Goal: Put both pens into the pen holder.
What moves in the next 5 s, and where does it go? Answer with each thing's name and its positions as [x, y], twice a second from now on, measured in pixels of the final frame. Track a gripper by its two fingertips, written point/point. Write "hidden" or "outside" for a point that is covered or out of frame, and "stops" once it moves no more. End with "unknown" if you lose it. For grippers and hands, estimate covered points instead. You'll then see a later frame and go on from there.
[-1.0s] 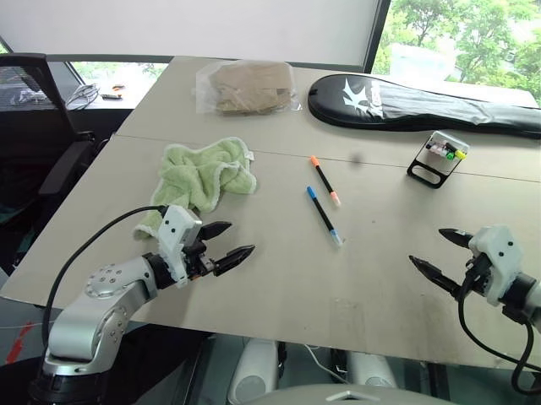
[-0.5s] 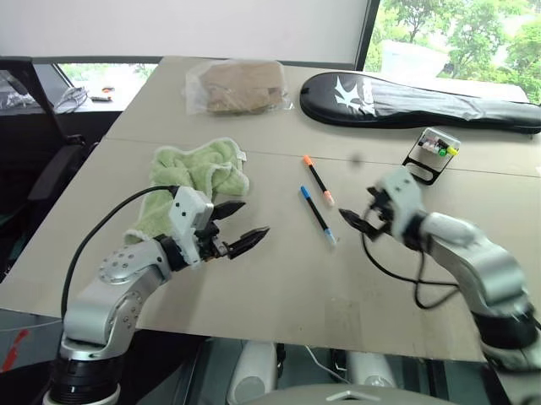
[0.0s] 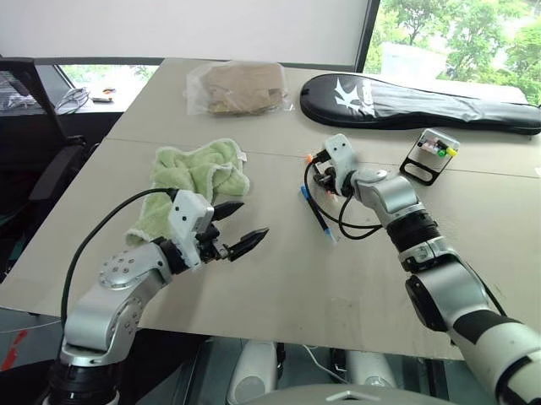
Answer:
black pen with orange cap: [322, 180] [357, 199] [392, 225] [386, 220] [373, 161] [387, 119] [407, 115] [427, 110] [428, 147] [427, 155] [439, 159]
black pen with blue cap: [319, 216] [316, 216] [310, 216] [305, 216] [308, 218] [312, 217] [311, 217] [311, 217] [311, 217] [312, 215] [320, 216]
left gripper: [244, 202]/[269, 229] [251, 207]/[274, 235] [260, 208]/[280, 238] [261, 212]/[283, 240] [260, 213]/[283, 241] [269, 194]/[293, 222] [275, 184]/[299, 213] [281, 174]/[304, 203] [283, 175]/[306, 204] [266, 200]/[291, 220] [266, 207]/[293, 216]
right gripper: [315, 178]/[327, 172] [351, 198]/[358, 194] [385, 224]/[391, 219] [372, 209]/[378, 206] [364, 152]/[369, 149] [383, 107]/[387, 103] [403, 102]/[409, 98] [423, 96]/[432, 94] [419, 120]/[459, 108] [362, 198]/[391, 171] [338, 236]/[360, 208]

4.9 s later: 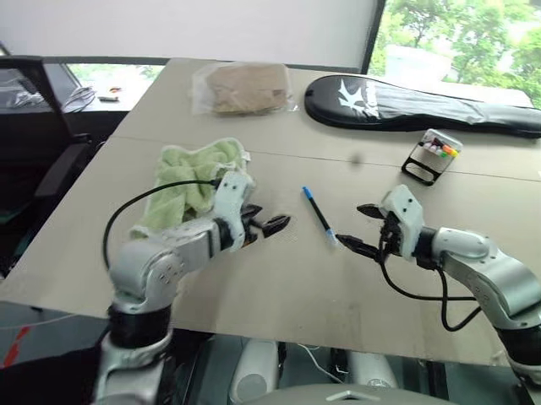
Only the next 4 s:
black pen with blue cap: [320, 216] [315, 214] [311, 214] [328, 203] [342, 200] [346, 199] [435, 132] [449, 125] [431, 148]
left gripper: [263, 208]/[291, 217] [284, 206]/[305, 212] [306, 205]/[318, 206] [336, 186]/[340, 189] [350, 182]/[353, 189] [347, 185]/[354, 197] [312, 165]/[330, 186] [307, 156]/[328, 178] [318, 159]/[338, 184]
right gripper: [335, 235]/[357, 208] [359, 242]/[383, 210] [381, 248]/[408, 213] [356, 219]/[379, 203] [347, 186]/[354, 182] [353, 178]/[357, 175] [443, 117]/[446, 112] [456, 106]/[462, 102] [427, 137]/[441, 123]

